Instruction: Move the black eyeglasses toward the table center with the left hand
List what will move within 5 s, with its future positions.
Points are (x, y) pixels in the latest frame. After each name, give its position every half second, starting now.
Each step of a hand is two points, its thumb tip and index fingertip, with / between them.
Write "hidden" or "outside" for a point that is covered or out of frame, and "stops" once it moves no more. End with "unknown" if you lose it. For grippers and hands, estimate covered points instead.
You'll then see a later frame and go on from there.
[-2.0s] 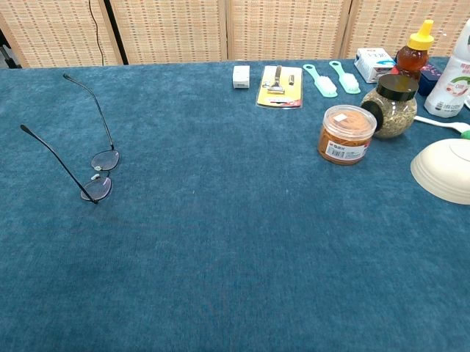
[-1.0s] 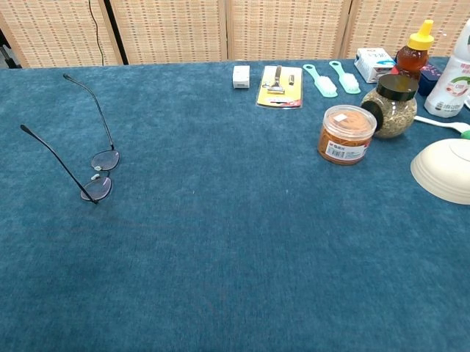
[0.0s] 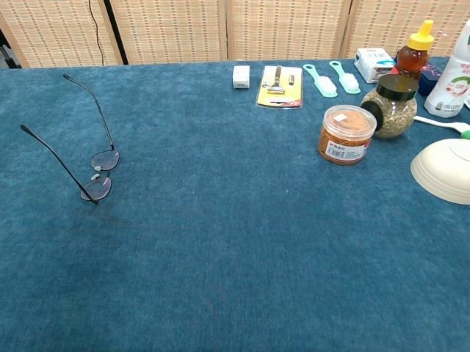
black eyeglasses: (85, 154) (85, 154) (87, 153) (112, 154) (133, 168) (141, 178) (141, 178) (143, 179) (153, 181) stops
left robot hand: outside (9, 175)/(50, 99) (60, 171)/(101, 102) (106, 171)/(154, 104) (135, 182)/(191, 115) (127, 174)/(185, 108) (93, 168)/(153, 106) (93, 185)/(153, 128) (114, 192)/(177, 136) (115, 193)/(175, 135) (121, 188)/(174, 142)

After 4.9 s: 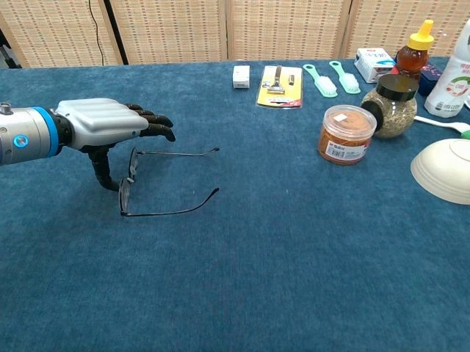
black eyeglasses: (155, 183) (158, 182) (157, 172) (167, 179) (173, 185) (172, 186) (171, 186) (170, 186) (170, 186) (180, 185) (182, 182)
left robot hand: (120, 189)/(173, 140) (124, 185)/(176, 148) (122, 188)/(173, 156) (129, 188)/(176, 154) (137, 190)/(177, 158) (140, 191)/(165, 170) (139, 190)/(166, 167) (129, 187)/(183, 139) (141, 203)/(207, 150) (179, 204)/(240, 152) (190, 196)/(248, 141)

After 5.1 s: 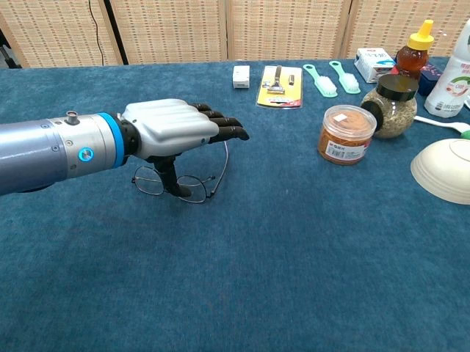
black eyeglasses: (182, 181) (182, 181) (182, 181) (184, 180) (184, 180) (182, 181) (180, 185) (179, 186) (178, 186) stops
left robot hand: (190, 194)/(248, 138) (177, 194)/(234, 151) (185, 199)/(231, 166) (190, 200)/(231, 166) (193, 205)/(233, 172) (193, 206)/(223, 177) (195, 207)/(212, 184) (196, 206)/(202, 186) (191, 205)/(200, 184) (179, 205)/(200, 181) (178, 202)/(193, 179)

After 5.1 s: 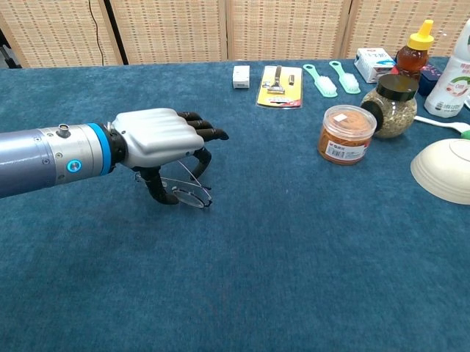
black eyeglasses: (175, 186) (178, 181) (174, 194) (166, 205) stops
left robot hand: (178, 202)/(192, 179) (182, 197)/(188, 176) (170, 203)/(196, 172) (161, 203)/(206, 143) (195, 191)/(226, 116) (201, 176)/(225, 122) (196, 185)/(222, 145) (193, 183)/(219, 147) (168, 162)/(198, 123) (127, 141)/(160, 96) outside

